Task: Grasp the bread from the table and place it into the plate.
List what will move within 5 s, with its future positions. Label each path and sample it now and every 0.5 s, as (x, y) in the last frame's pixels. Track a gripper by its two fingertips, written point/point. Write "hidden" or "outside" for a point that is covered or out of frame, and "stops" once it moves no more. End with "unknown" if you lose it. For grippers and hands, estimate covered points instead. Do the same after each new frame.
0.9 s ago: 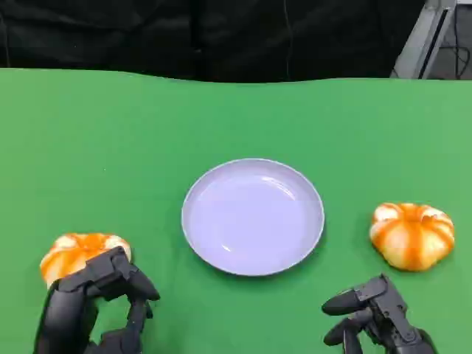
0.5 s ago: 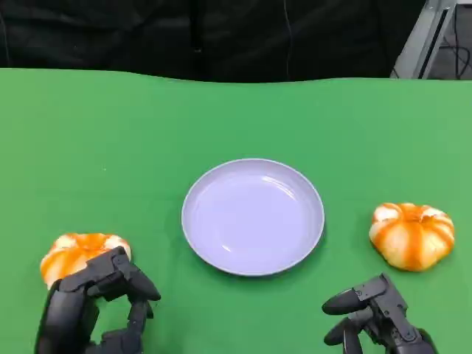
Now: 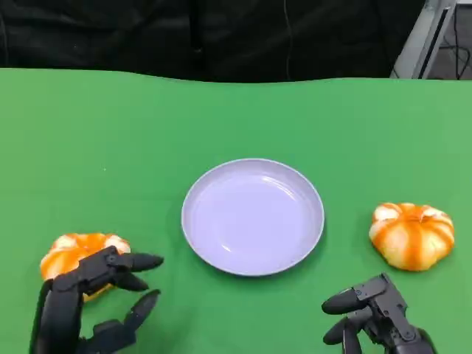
orange striped bread: (86, 266) (86, 266) (86, 266) (83, 263) (85, 256) (107, 242) (119, 229) (147, 220) (188, 211) (228, 201) (261, 197)
left gripper: (159, 291)/(164, 260) (152, 296)/(142, 221) (136, 290)/(132, 214) (117, 286)/(117, 224) (109, 276)/(113, 239) (138, 259)/(138, 231) (152, 247)/(153, 222) (180, 240)/(183, 214) (218, 236)/(226, 201) (252, 233)/(267, 184) (277, 232)/(296, 168)
right gripper: (347, 324)/(322, 308) (341, 324)/(316, 306) (338, 321)/(313, 306) (335, 322)/(310, 307) (333, 323)/(308, 307) (334, 320)/(309, 305) (335, 319)/(309, 304) (335, 320)/(310, 305) (334, 322)/(309, 306) (333, 326)/(307, 308) (331, 329)/(306, 310)

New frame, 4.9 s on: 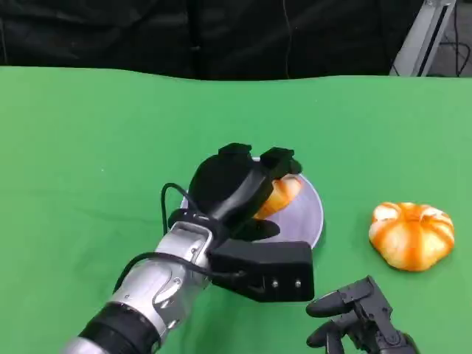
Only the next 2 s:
orange striped bread: (260, 192) (263, 213) (266, 235) stops
left gripper: (280, 230)/(301, 170) (265, 241)/(279, 160) (250, 252)/(257, 150) (174, 261)/(192, 229) (143, 285)/(173, 282)
right gripper: (331, 330)/(306, 310) (332, 327)/(307, 309) (333, 324)/(308, 308) (333, 328)/(308, 311) (342, 327)/(317, 308)

